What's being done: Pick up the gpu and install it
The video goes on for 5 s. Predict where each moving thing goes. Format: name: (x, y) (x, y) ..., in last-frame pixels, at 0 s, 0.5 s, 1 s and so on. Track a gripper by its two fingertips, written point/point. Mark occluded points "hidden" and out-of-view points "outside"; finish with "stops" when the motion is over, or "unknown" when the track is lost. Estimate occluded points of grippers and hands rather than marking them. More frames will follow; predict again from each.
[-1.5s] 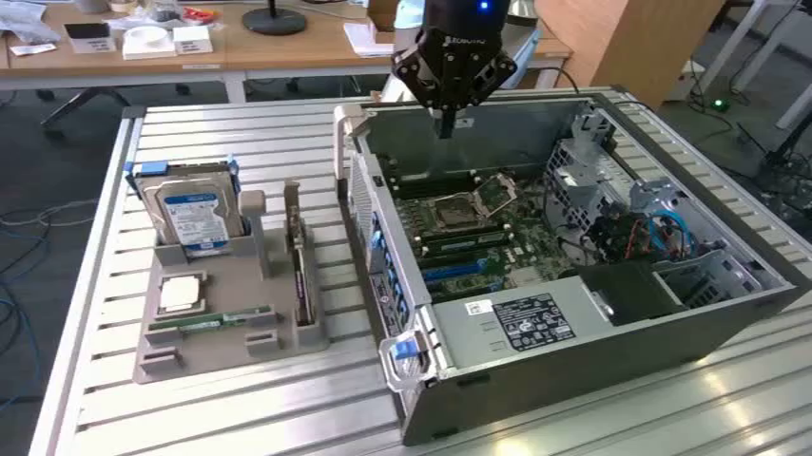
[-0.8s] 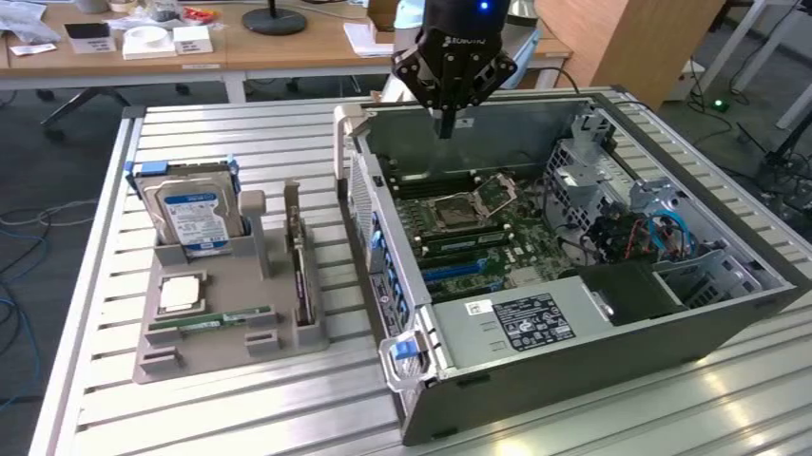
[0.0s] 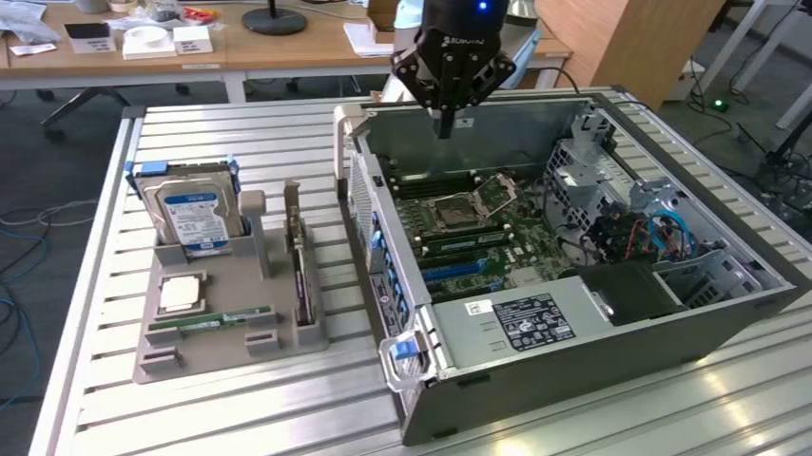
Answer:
gripper: (440, 133)/(439, 133) (433, 134)/(433, 134) (424, 136)/(424, 136) (412, 138)/(412, 138) (399, 140)/(399, 140) (383, 143)/(382, 143) (369, 145)/(368, 145) (356, 148)/(356, 148) (343, 150)/(342, 150) (329, 153)/(329, 153) (317, 155)/(316, 155)

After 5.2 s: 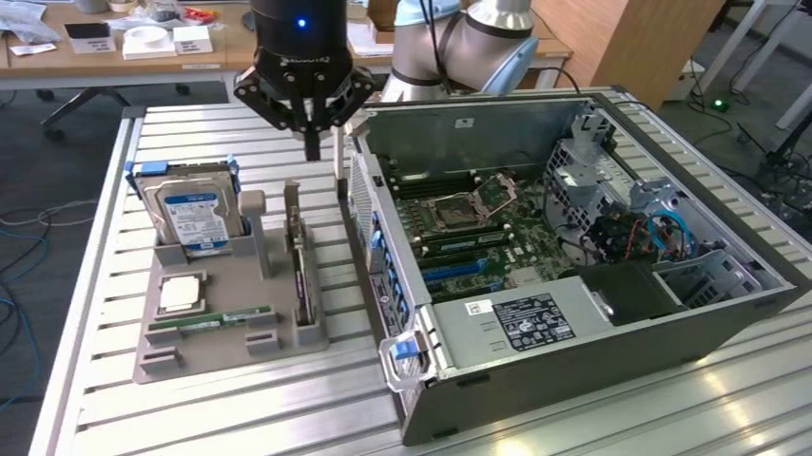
gripper: (312, 156)/(311, 156) (301, 158)/(300, 158) (294, 160)/(293, 160) (294, 160)/(293, 160) (293, 160)/(293, 160) (294, 163)/(293, 163) (295, 168)/(294, 168) (296, 176)/(295, 176) (297, 182)/(296, 183) (298, 189)/(297, 189) (298, 195)/(298, 195)

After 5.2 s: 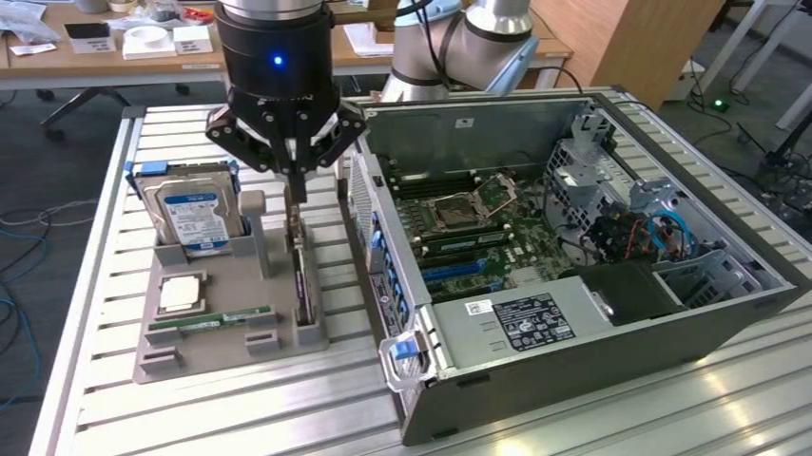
gripper: (298, 198)/(298, 198) (298, 202)/(297, 202) (294, 202)/(294, 202) (294, 202)/(293, 203) (294, 202)/(293, 203) (296, 202)/(292, 203) (307, 201)/(280, 203) (310, 201)/(276, 204) (311, 208)/(277, 211) (311, 214)/(278, 217) (312, 220)/(279, 223)

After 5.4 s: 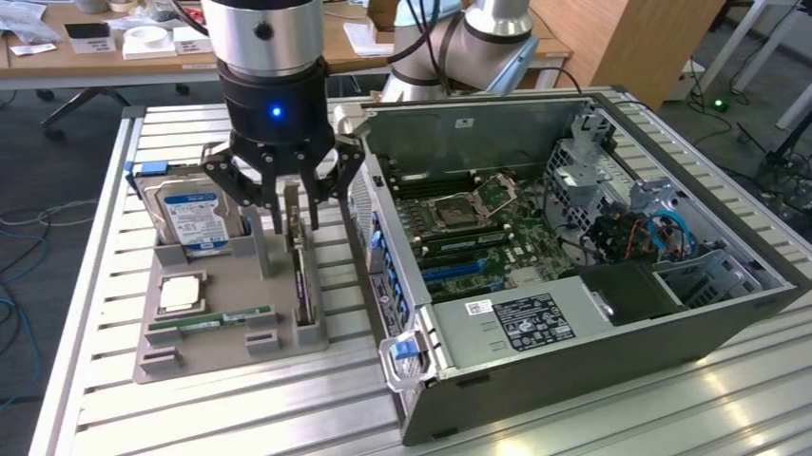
gripper: (312, 225)/(280, 228) (313, 231)/(281, 234) (313, 237)/(282, 240) (314, 242)/(284, 245) (316, 247)/(286, 251) (317, 252)/(287, 256) stops

